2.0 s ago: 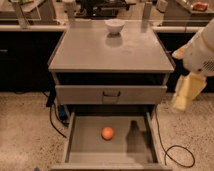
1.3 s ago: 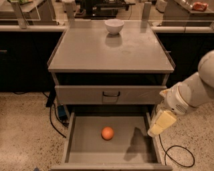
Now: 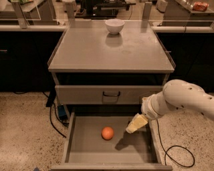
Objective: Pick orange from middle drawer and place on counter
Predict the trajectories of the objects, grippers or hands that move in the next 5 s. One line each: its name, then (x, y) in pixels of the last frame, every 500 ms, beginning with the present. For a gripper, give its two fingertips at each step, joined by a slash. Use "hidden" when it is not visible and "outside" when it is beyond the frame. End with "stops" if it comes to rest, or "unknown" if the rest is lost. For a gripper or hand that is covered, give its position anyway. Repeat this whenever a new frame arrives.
robot gripper: (129, 131)/(143, 100) (127, 135)/(141, 103) (119, 146)/(132, 117) (114, 155)/(127, 128) (115, 155)/(128, 127) (108, 150)/(120, 126) (103, 146)/(115, 125) (101, 146)/(113, 125) (100, 150)/(112, 128) (98, 152)/(110, 129) (95, 151)/(108, 128)

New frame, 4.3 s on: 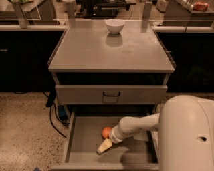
orange: (108, 133) (105, 134) (102, 134) (101, 134) (100, 135) (100, 135) (99, 136) (99, 135) (100, 130) (104, 126) (106, 124)
robot gripper: (99, 152)/(111, 129) (96, 151)/(109, 129) (94, 150)/(106, 128) (92, 149)/(104, 128) (91, 146)/(101, 129) (92, 144)/(100, 130) (93, 142)/(99, 132) (93, 141)/(99, 130) (93, 137)/(99, 124) (97, 132)/(103, 119) (98, 131)/(103, 118)

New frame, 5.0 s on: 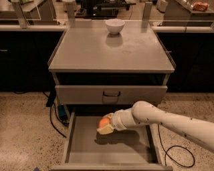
orange: (106, 124) (110, 113) (116, 100) (119, 85) (120, 82) (120, 67) (117, 54) (115, 47) (114, 49) (114, 51) (114, 52)
robot gripper: (98, 131)/(103, 118) (102, 120)/(107, 106) (108, 105)/(112, 92) (111, 90)/(115, 77) (111, 88)/(115, 74) (111, 73)/(114, 59) (109, 60)/(112, 47) (107, 53)/(110, 41) (107, 55)/(110, 43) (106, 57)/(109, 45) (106, 57)/(109, 46)

